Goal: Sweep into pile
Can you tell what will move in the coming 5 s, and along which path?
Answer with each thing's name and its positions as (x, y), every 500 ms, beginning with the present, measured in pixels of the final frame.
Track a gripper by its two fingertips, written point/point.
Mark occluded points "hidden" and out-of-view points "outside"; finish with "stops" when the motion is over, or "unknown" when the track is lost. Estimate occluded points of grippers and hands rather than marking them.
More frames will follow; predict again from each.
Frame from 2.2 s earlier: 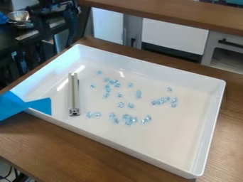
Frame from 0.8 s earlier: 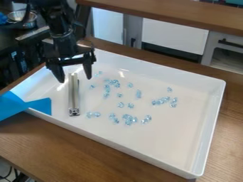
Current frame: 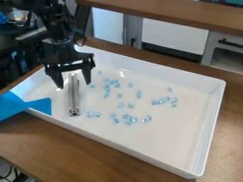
silver aluminium bar: (74, 95) (76, 95) (78, 95) (105, 93) (128, 97) (152, 100) (177, 102) (189, 98) (174, 77) (138, 69) (111, 80)
light blue crystal beads: (128, 102) (128, 102) (128, 102) (131, 102) (137, 103) (146, 103) (157, 103) (163, 102) stops
black robot gripper: (61, 89)/(88, 84) (69, 91)/(83, 88) (71, 91)/(85, 89) (98, 89)/(110, 87) (120, 91)/(132, 89) (143, 94)/(155, 91) (167, 95)/(179, 92) (179, 91)/(191, 87) (163, 72)/(176, 68) (129, 64)/(143, 61) (104, 74)/(117, 72)

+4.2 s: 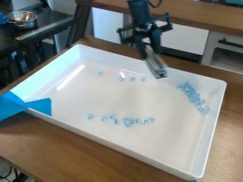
silver aluminium bar: (155, 62) (127, 73) (100, 85) (72, 96) (77, 104) (90, 111) (105, 117) (138, 116) (168, 106) (183, 98) (164, 60)
light blue crystal beads: (164, 102) (164, 102) (164, 102) (164, 102) (164, 102) (164, 102) (165, 102) (171, 102) (180, 98) (187, 97) (188, 96)
black robot gripper: (145, 59)/(158, 54) (119, 68)/(132, 65) (93, 78)/(107, 77) (68, 88)/(81, 88) (73, 97)/(86, 97) (85, 105)/(99, 105) (99, 111)/(113, 111) (128, 109)/(142, 106) (158, 99)/(170, 95) (174, 94)/(185, 90) (153, 56)/(164, 52)

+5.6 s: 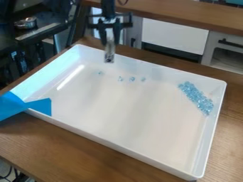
silver aluminium bar: (110, 49) (97, 57) (85, 66) (85, 72) (94, 77) (106, 83) (129, 91) (153, 96) (177, 99) (137, 81) (137, 89)
light blue crystal beads: (188, 96) (188, 96) (188, 96) (188, 96) (188, 96) (189, 96) (190, 96) (192, 97) stops
black robot gripper: (104, 45)/(117, 44) (93, 53)/(105, 53) (81, 60)/(93, 62) (82, 66)/(94, 68) (91, 71)/(103, 73) (103, 76)/(114, 79) (125, 84)/(137, 87) (149, 89)/(162, 91) (173, 92)/(187, 94) (134, 76)/(146, 77) (133, 83)/(146, 85)

